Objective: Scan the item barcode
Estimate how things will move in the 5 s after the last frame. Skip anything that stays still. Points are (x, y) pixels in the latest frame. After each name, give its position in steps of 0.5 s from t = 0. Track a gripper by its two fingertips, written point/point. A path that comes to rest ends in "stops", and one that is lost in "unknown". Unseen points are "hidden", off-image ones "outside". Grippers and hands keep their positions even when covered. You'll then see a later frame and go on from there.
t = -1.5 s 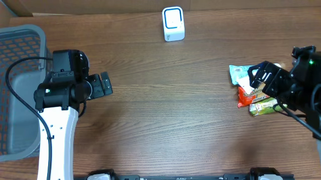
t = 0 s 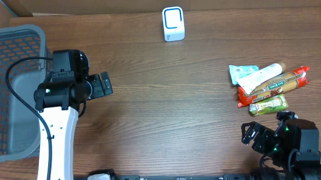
left gripper: (68, 80)/(104, 73) (68, 80)/(104, 73) (68, 80)/(104, 73) (68, 80)/(104, 73) (68, 80)/(104, 73) (68, 80)/(104, 73) (68, 80)/(104, 73) (67, 84)/(104, 77) (69, 91)/(105, 85) (76, 95)/(110, 91) (82, 99)/(114, 96)
right gripper: (244, 127)/(279, 114) (271, 79)/(297, 92) (271, 83)/(292, 92) (261, 93)/(280, 102) (259, 94)/(279, 102) stops

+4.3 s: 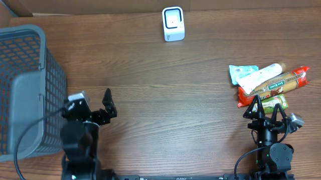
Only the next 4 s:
left gripper: (73, 93)/(108, 89) (81, 98)/(113, 94) (84, 102)/(116, 98) (88, 105)/(118, 101) stops

